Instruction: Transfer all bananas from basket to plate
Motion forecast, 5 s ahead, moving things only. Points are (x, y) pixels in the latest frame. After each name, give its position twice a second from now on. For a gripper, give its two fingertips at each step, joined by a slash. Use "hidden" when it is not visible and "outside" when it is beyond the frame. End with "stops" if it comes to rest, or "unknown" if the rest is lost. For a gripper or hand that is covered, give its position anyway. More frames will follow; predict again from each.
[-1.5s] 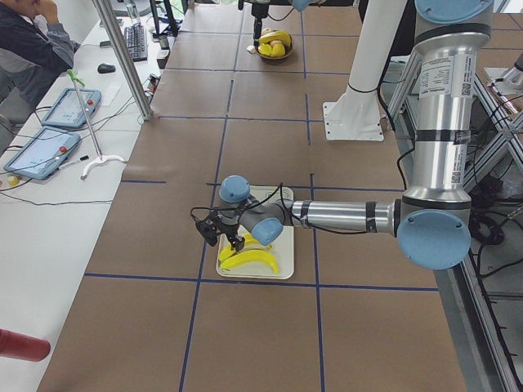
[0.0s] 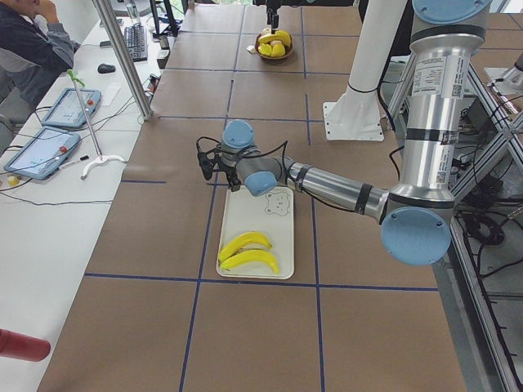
brown-tinged yellow banana: (275, 36) (275, 36) (275, 36) (275, 36) (275, 36) (275, 36) (274, 36) (272, 35) (266, 31) (259, 27) (256, 31)
robot's left gripper: (230, 186)/(223, 164) (230, 184)/(223, 162) (230, 184)/(223, 162) (232, 184)/(225, 162) (232, 184)/(225, 163) (233, 185)/(227, 163) (234, 184)/(227, 163) (234, 184)/(227, 163) (234, 183)/(227, 161) (233, 165)/(228, 143) (232, 137)/(230, 115)
robot's right gripper: (274, 33)/(270, 25) (279, 34)/(276, 26) (279, 37)/(278, 29) (281, 38)/(279, 31) (282, 42)/(281, 36) (283, 43)/(281, 37) (283, 43)/(282, 39) (282, 41)/(281, 38) (279, 33)/(279, 30) (272, 28)/(271, 26) (262, 38)/(261, 37)

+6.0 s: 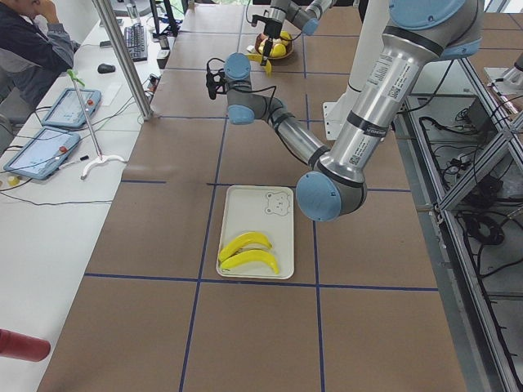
brown-tinged yellow banana: (257, 60) (261, 70) (260, 72) (259, 72) (258, 73) (258, 73) (258, 73) (258, 73) (258, 73) (250, 89) (241, 106)
robot's left gripper: (237, 106)/(233, 84) (241, 94)/(236, 73) (244, 86)/(239, 66) (249, 85)/(244, 65) (249, 83)/(245, 66) (249, 81)/(245, 68) (249, 81)/(246, 69) (248, 80)/(246, 72) (248, 80)/(245, 73) (246, 90)/(244, 83) (233, 110)/(231, 104)
robot's right gripper: (263, 68)/(262, 69) (266, 78)/(265, 79) (268, 81)/(267, 82) (268, 82)/(268, 83) (270, 83)/(269, 84) (270, 83)/(269, 84) (270, 82)/(269, 83) (270, 82)/(269, 83) (270, 79)/(268, 81) (268, 77)/(266, 79) (267, 74)/(267, 74)

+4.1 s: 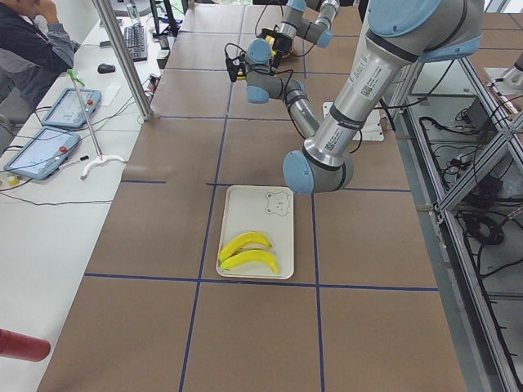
brown-tinged yellow banana: (258, 73) (249, 91) (240, 108) (236, 129) (239, 162) (237, 192) (239, 208) (241, 216) (243, 225) stops
robot's left gripper: (248, 80)/(245, 73) (244, 93)/(242, 85) (232, 113)/(229, 107) (225, 135)/(222, 129) (230, 173)/(225, 167) (226, 209)/(220, 204) (227, 233)/(221, 227) (234, 241)/(223, 230) (236, 226)/(220, 209) (227, 173)/(215, 153) (226, 140)/(214, 120)
robot's right gripper: (270, 78)/(268, 81) (268, 77)/(266, 79) (267, 73)/(267, 72) (262, 63)/(264, 57) (262, 61)/(264, 55) (262, 61)/(264, 55) (262, 61)/(264, 55) (262, 61)/(264, 55) (262, 59)/(263, 52) (260, 53)/(261, 45) (260, 50)/(260, 43)

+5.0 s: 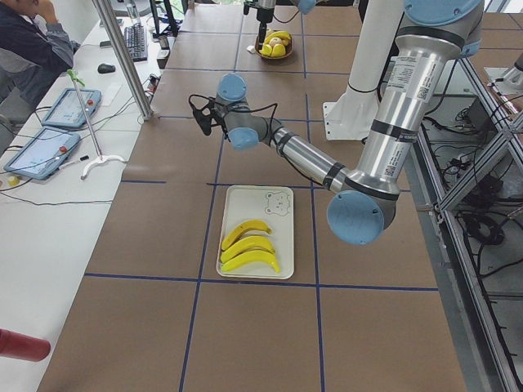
robot's left gripper: (226, 138)/(214, 118) (227, 115)/(218, 95) (237, 114)/(232, 94) (245, 123)/(245, 105) (249, 123)/(249, 106) stops
robot's right gripper: (260, 50)/(260, 43) (260, 49)/(260, 42) (261, 43)/(259, 35) (266, 30)/(262, 21) (272, 26)/(268, 17) (275, 30)/(272, 20) (278, 34)/(275, 23) (280, 36)/(276, 25) (281, 37)/(277, 27) (281, 39)/(277, 30) (280, 38)/(278, 33)

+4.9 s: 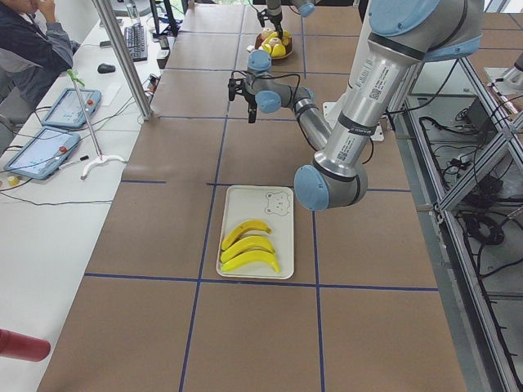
yellow banana: (276, 36) (276, 35) (274, 34) (269, 29) (263, 25) (256, 30) (248, 39) (251, 48) (255, 57) (259, 65) (261, 70)
robot's left gripper: (250, 123)/(251, 106) (250, 123)/(251, 106) (252, 123)/(252, 106) (252, 123)/(253, 106) (252, 123)/(253, 106) (253, 121)/(253, 104) (255, 109)/(252, 90) (251, 98)/(247, 79) (247, 90)/(242, 69) (243, 84)/(238, 63) (241, 87)/(236, 67)
robot's right gripper: (280, 39)/(278, 33) (280, 38)/(278, 33) (280, 38)/(278, 33) (276, 33)/(275, 28) (270, 25)/(268, 21) (258, 27)/(257, 23) (253, 39)/(252, 36) (252, 54)/(252, 50) (255, 65)/(255, 63) (261, 76)/(261, 75) (263, 77)/(263, 76)

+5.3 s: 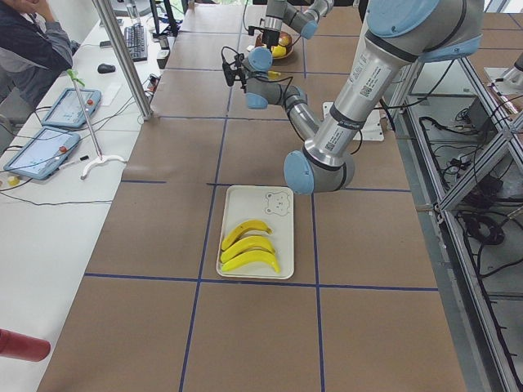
yellow banana: (263, 74) (263, 75) (263, 75) (263, 75) (262, 77) (259, 79) (257, 81) (251, 93) (243, 113) (244, 144) (246, 174)
robot's left gripper: (242, 88)/(237, 68) (243, 87)/(238, 68) (243, 85)/(239, 70) (243, 83)/(241, 73) (244, 83)/(241, 74) (243, 84)/(241, 75) (241, 89)/(238, 80) (231, 100)/(228, 91) (222, 123)/(219, 114) (219, 159)/(217, 150) (222, 185)/(220, 175)
robot's right gripper: (264, 77)/(263, 77) (263, 78)/(263, 78) (263, 79)/(263, 78) (263, 79)/(263, 79) (262, 80)/(262, 79) (262, 77)/(262, 75) (260, 67)/(260, 66) (254, 59)/(256, 57) (253, 53)/(254, 47) (254, 49)/(254, 41) (255, 49)/(254, 41)

